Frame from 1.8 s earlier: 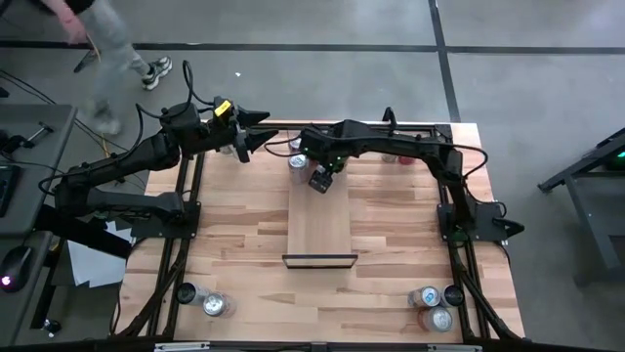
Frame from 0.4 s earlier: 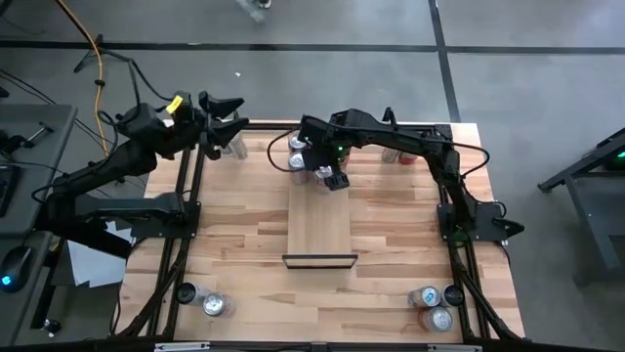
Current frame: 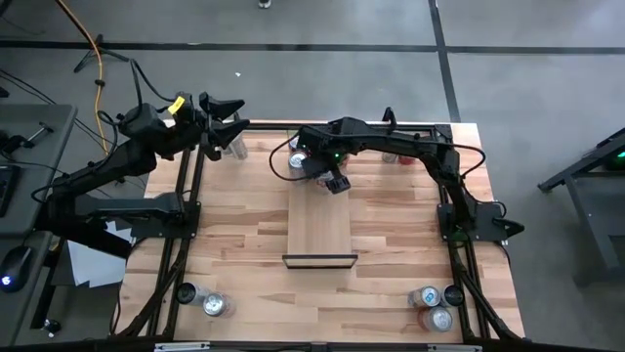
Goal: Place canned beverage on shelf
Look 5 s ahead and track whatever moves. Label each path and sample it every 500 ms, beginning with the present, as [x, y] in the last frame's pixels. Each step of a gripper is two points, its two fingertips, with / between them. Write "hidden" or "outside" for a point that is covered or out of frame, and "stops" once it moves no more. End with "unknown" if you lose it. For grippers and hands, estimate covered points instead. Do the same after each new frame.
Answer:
robot's left gripper: [245, 102]/[248, 118] [245, 103]/[248, 118] [245, 103]/[248, 118] [245, 102]/[248, 118] [245, 102]/[248, 118] [245, 102]/[248, 118] [245, 101]/[248, 117] [245, 101]/[248, 117] [246, 104]/[250, 120] [251, 114]/[254, 129] [260, 123]/[265, 135]
robot's right gripper: [328, 185]/[317, 163] [327, 183]/[319, 164] [322, 177]/[326, 160] [319, 171]/[329, 157] [319, 173]/[327, 157] [318, 171]/[326, 156] [316, 175]/[323, 158] [318, 174]/[325, 152] [343, 164]/[348, 141] [366, 159]/[378, 142] [377, 156]/[387, 139]

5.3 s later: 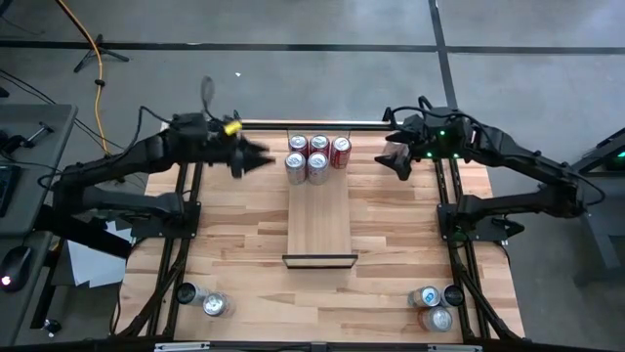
silver soda can: [219, 305] hidden hidden hidden [219, 305] hidden hidden [279, 198] hidden hidden hidden
robot's left gripper: [270, 153]/[274, 162] [233, 275]/[239, 289] [213, 293]/[211, 314] [217, 288]/[214, 311] [220, 289]/[218, 313] [216, 292]/[215, 317] [219, 294]/[218, 311] [240, 227]/[242, 244] [285, 178]/[289, 194] [305, 187]/[306, 202] [304, 186]/[307, 201]
robot's right gripper: [375, 158]/[384, 140] [365, 163]/[375, 144] [360, 163]/[372, 148] [359, 163]/[372, 147] [360, 164]/[372, 147] [362, 165]/[373, 148] stops

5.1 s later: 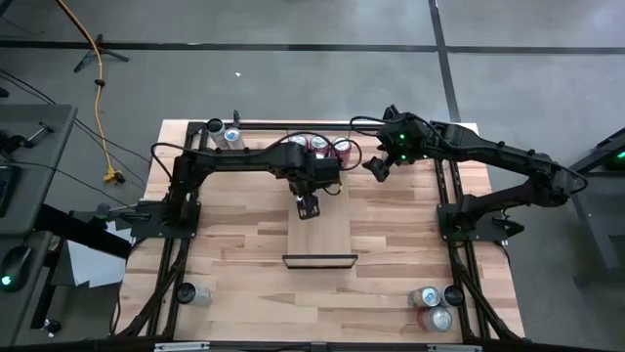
robot's left gripper: [305, 188]/[309, 202] [306, 187]/[310, 202] [309, 190]/[314, 204] [309, 188]/[314, 203] [309, 186]/[314, 205] [309, 168]/[314, 192] [275, 135]/[288, 158] [258, 142]/[268, 162] [253, 136]/[264, 160] stops
robot's right gripper: [363, 165]/[377, 150] [363, 165]/[376, 150] [362, 163]/[376, 149] [360, 161]/[374, 147] [360, 161]/[374, 147] [356, 157]/[370, 143] [341, 163]/[347, 145] [327, 175]/[333, 154] [309, 194]/[314, 170] [316, 204]/[307, 180] [321, 207]/[309, 186]

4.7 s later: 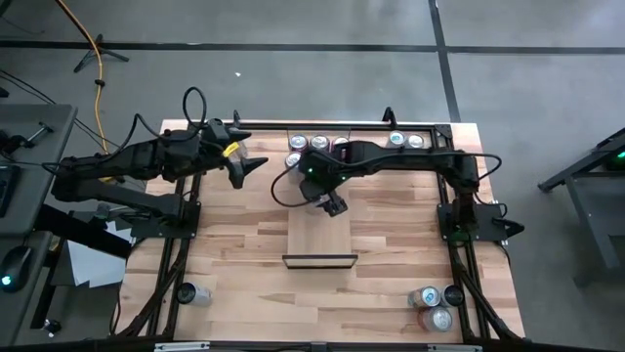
silver soda can: [314, 198] [314, 198] hidden hidden [342, 166] stops
robot's right gripper: [318, 205]/[307, 183] [321, 208]/[308, 187] [321, 203]/[317, 185] [339, 183]/[347, 166] [344, 162]/[357, 148] [339, 172]/[354, 161] [335, 170]/[351, 161] [335, 170]/[351, 159] [335, 170]/[351, 159] [334, 168]/[352, 157] [334, 169]/[352, 154]

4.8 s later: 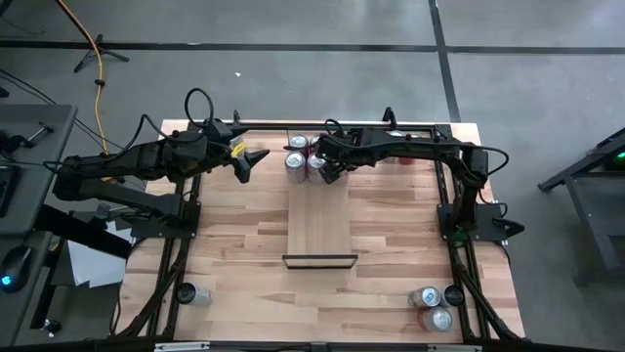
robot's right gripper: [333, 169]/[352, 156] [339, 164]/[350, 142] [340, 167]/[342, 141] [345, 173]/[338, 149] [347, 175]/[338, 153] [344, 174]/[336, 156] [340, 172]/[343, 154] [333, 170]/[342, 155] stops

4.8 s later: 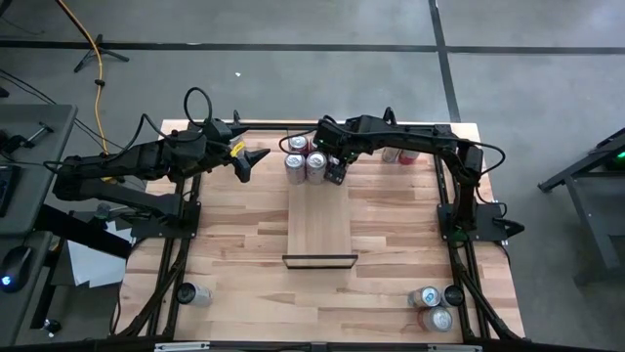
robot's left gripper: [250, 127]/[266, 146] [250, 127]/[266, 146] [250, 127]/[266, 146] [253, 130]/[268, 149] [258, 136]/[270, 156] [266, 137]/[274, 159] [264, 142]/[270, 160] [261, 138]/[268, 156] [231, 112]/[251, 123] [227, 123]/[239, 142] [231, 126]/[234, 147]
robot's right gripper: [334, 168]/[342, 152] [334, 168]/[342, 152] [333, 172]/[344, 150] [346, 174]/[355, 152] [361, 173]/[367, 149] [364, 155]/[365, 138] [365, 151]/[365, 135] [365, 149]/[366, 133] [359, 150]/[362, 135] [346, 159]/[350, 145] [345, 159]/[350, 146]

